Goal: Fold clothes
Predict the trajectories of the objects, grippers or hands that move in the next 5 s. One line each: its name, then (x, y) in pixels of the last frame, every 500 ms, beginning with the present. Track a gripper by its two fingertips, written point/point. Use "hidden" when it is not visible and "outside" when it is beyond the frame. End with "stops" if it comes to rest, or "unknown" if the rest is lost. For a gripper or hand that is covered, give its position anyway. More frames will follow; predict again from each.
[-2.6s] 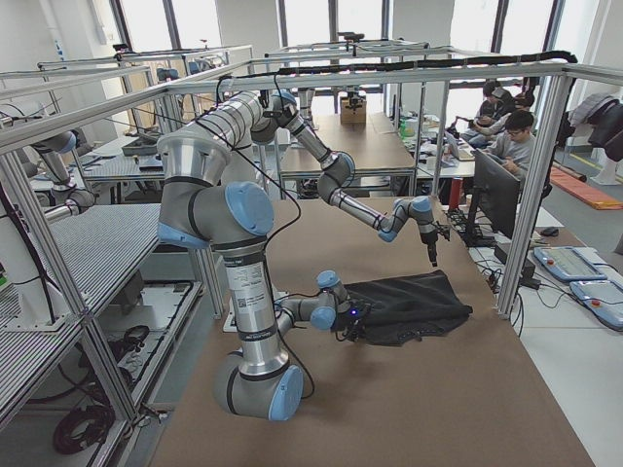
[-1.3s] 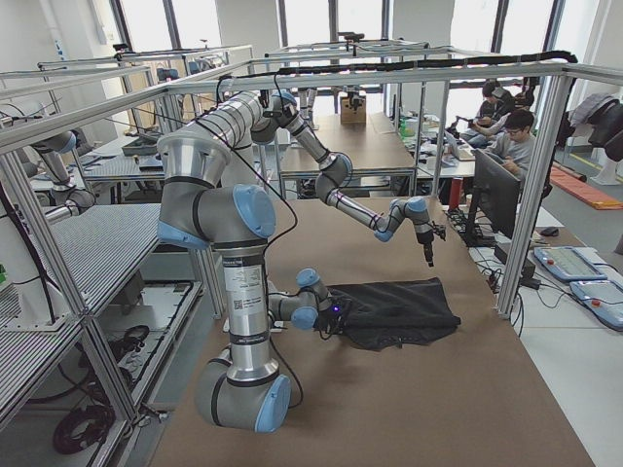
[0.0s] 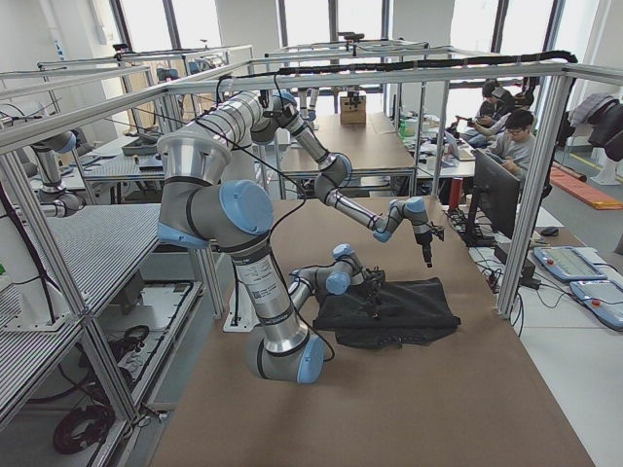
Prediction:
left gripper: (376, 319)/(378, 316) (379, 328)/(382, 325) (383, 337)/(386, 333) (386, 345)/(390, 342) (374, 334)/(378, 330) (361, 320)/(364, 317) (349, 321)/(352, 318) (340, 325)/(343, 322) (336, 323)/(339, 320) (333, 322)/(336, 319) (331, 328)/(335, 326)

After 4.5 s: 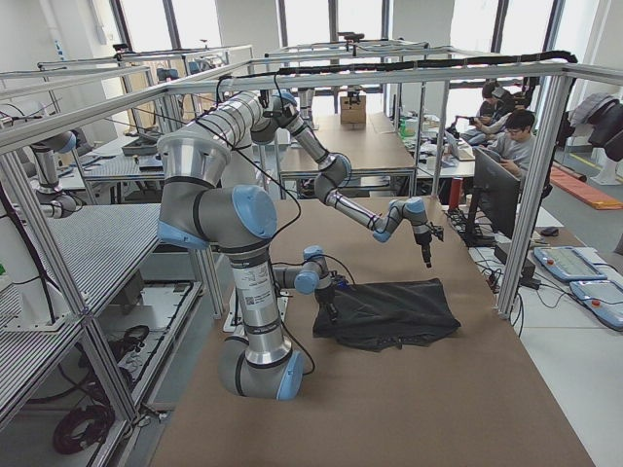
left gripper: (333, 322)/(336, 319) (331, 329)/(335, 326) (333, 334)/(337, 331) (342, 333)/(345, 330) (352, 335)/(355, 332) (364, 341)/(367, 337) (376, 346)/(379, 343) (387, 346)/(390, 342) (396, 331)/(399, 328) (405, 324)/(408, 321) (412, 328)/(415, 325)

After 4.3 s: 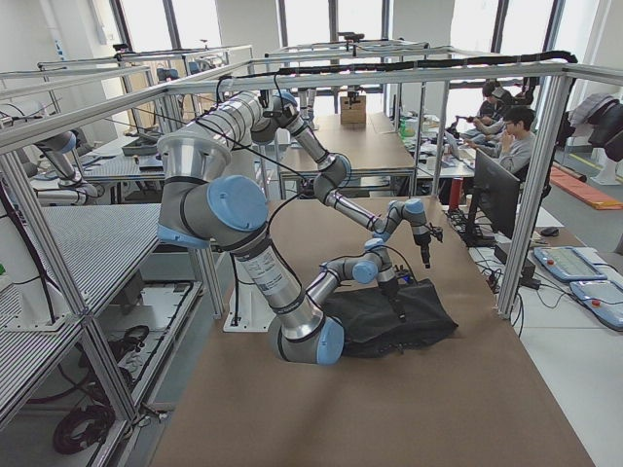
left gripper: (402, 322)/(405, 319) (409, 326)/(412, 323) (416, 330)/(419, 327) (423, 334)/(427, 331) (405, 333)/(409, 329) (402, 333)/(406, 329) (401, 333)/(405, 329) (399, 333)/(403, 329) (397, 333)/(401, 329) stops
right gripper: (426, 269)/(429, 267) (425, 267)/(428, 265) (424, 266)/(427, 264) (424, 265)/(426, 263) (393, 268)/(396, 266) (383, 274)/(386, 272) (374, 281)/(377, 279) (366, 287)/(368, 285) (369, 285)/(372, 283) (374, 281)/(377, 279) (376, 274)/(379, 272)

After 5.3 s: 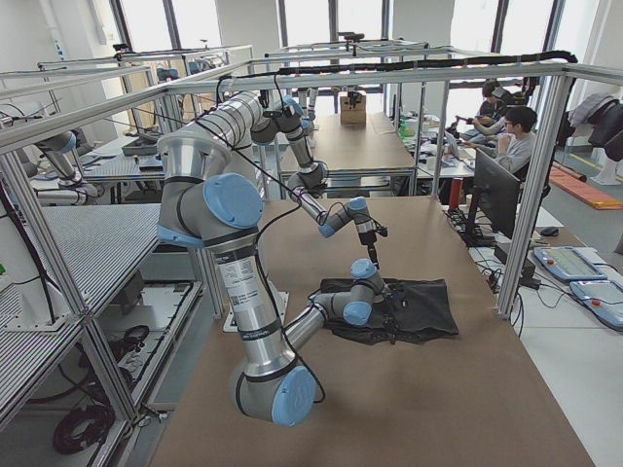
left gripper: (391, 333)/(395, 329) (386, 333)/(390, 329) (380, 333)/(385, 330) (376, 334)/(380, 330) (374, 334)/(379, 330) (372, 334)/(377, 330) (366, 334)/(371, 330) (347, 335)/(352, 330) (330, 335)/(334, 330) stops
right gripper: (376, 270)/(379, 268) (358, 275)/(362, 273) (341, 280)/(345, 278) (326, 285)/(330, 282) stops

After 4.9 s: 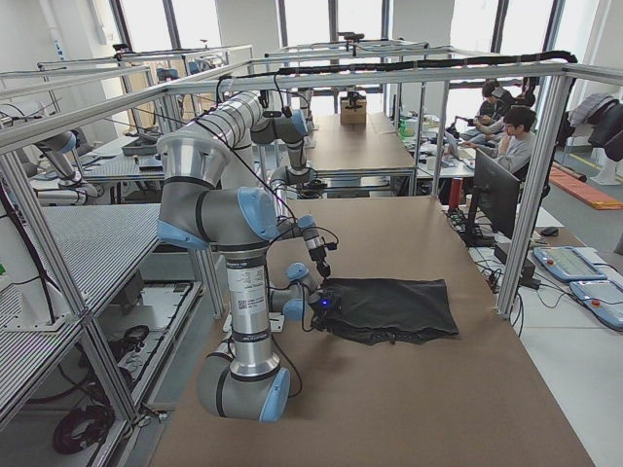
black garment: (387, 309) (387, 309) (387, 309) (387, 310) (386, 310) (386, 310) (379, 310) (372, 310) (380, 310) (386, 313) (392, 316)
left gripper: (329, 333)/(333, 328) (331, 331)/(334, 327) (332, 329)/(334, 326) (332, 327)/(334, 325) (331, 324)/(333, 322) (329, 321)/(331, 319) (326, 308)/(328, 307) (323, 294)/(325, 292) (350, 299)/(352, 297) (373, 312)/(375, 310) (395, 325)/(397, 323)
right gripper: (326, 281)/(328, 279) (326, 281)/(328, 279) (326, 281)/(328, 279) (326, 281)/(328, 279) (326, 279)/(328, 277) (326, 278)/(328, 276) (325, 267)/(327, 265) (325, 254)/(327, 252) (346, 249)/(348, 247) (374, 260)/(376, 258) (403, 273)/(405, 271)

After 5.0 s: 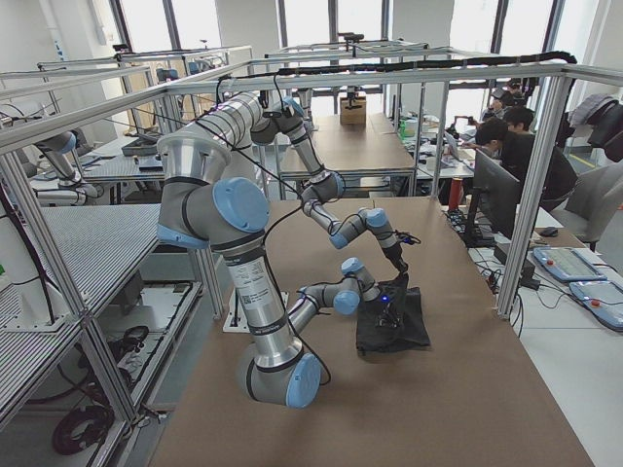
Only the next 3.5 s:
left gripper: (396, 326)/(398, 324) (388, 326)/(389, 324) (381, 326)/(383, 324) (391, 323)/(393, 321) (401, 320)/(403, 318) (410, 328)/(413, 326) (419, 337)/(422, 335) (427, 345)/(430, 342)

